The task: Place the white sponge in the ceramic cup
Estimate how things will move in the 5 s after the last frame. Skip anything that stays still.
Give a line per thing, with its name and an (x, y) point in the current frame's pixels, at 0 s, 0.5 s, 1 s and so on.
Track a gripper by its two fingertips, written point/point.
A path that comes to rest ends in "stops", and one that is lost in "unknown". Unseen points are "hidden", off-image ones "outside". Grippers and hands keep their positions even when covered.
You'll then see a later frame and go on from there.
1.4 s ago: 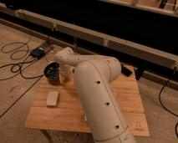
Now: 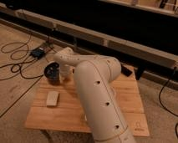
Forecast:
white sponge: (53, 99) (53, 99) (53, 99) (53, 99) (53, 99) (53, 99) (52, 99) (52, 97) (56, 91) (63, 83) (71, 77)
robot's right gripper: (61, 84)/(73, 79) (57, 83)/(69, 78) (52, 89)/(65, 84) (47, 95)/(61, 89) (46, 98)/(59, 92) (46, 99)/(59, 93) (48, 100)/(57, 95) (52, 95)/(53, 94) (56, 88)/(57, 88) (64, 79)/(65, 79) (71, 75)/(73, 74)

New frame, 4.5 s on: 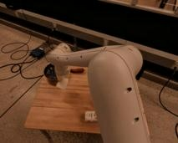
white sponge: (63, 83) (71, 77) (80, 74) (87, 74) (91, 76) (96, 79) (101, 82) (106, 85) (108, 88) (109, 89) (108, 90)
robot's right gripper: (64, 79)/(65, 79) (71, 75)/(73, 74) (81, 71)/(82, 70) (89, 70)/(90, 70) (93, 72)/(94, 72) (97, 74)/(98, 74) (99, 77)/(100, 76) (106, 78)/(107, 78) (106, 83)/(110, 80) (102, 86)/(114, 79) (102, 86)/(114, 79)

